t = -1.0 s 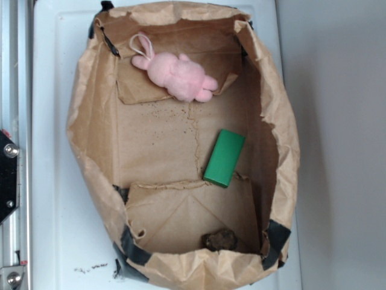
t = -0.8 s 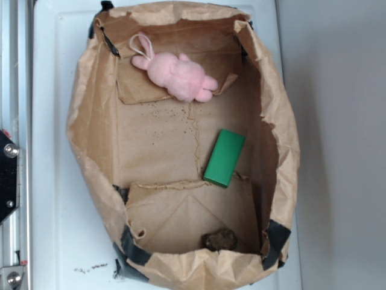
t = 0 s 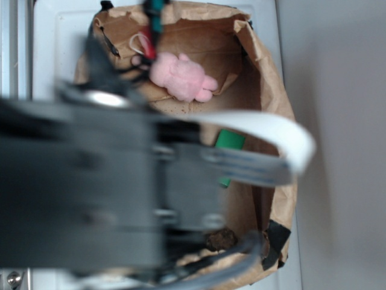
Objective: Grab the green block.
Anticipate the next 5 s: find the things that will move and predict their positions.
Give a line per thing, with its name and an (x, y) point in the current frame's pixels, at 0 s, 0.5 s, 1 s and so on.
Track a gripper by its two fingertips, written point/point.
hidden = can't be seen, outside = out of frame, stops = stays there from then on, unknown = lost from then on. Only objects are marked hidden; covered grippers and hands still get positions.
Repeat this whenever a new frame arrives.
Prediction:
black robot gripper: (136, 211)/(136, 145) (206, 174)/(196, 115) (208, 166)/(181, 115) (216, 166)/(185, 121) (223, 165)/(188, 128) (231, 164)/(192, 135) (239, 167)/(197, 141) (244, 167)/(204, 146) (238, 162)/(212, 150) (245, 165)/(218, 153) (241, 172)/(214, 157)

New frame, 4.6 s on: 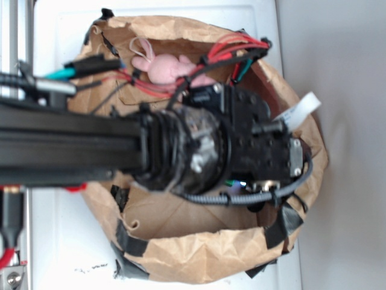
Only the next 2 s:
green block: (233, 159) (226, 165) (220, 172) (195, 153) (168, 137)
black robot gripper: (246, 166)/(220, 153) (240, 173)/(213, 158) (233, 181)/(207, 163) (200, 169)/(189, 140) (164, 154)/(173, 120)

